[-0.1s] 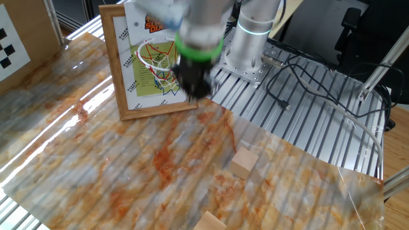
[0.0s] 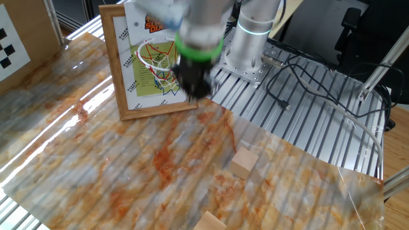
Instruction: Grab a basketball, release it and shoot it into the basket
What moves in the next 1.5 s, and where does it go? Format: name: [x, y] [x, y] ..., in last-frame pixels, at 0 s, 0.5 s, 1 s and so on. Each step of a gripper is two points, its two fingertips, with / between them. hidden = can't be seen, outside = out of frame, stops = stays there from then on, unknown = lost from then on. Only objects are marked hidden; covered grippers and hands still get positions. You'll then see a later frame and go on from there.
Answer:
gripper: [190, 111]/[190, 111] [185, 137]/[185, 137] [186, 135]/[186, 135] [187, 134]/[187, 134]

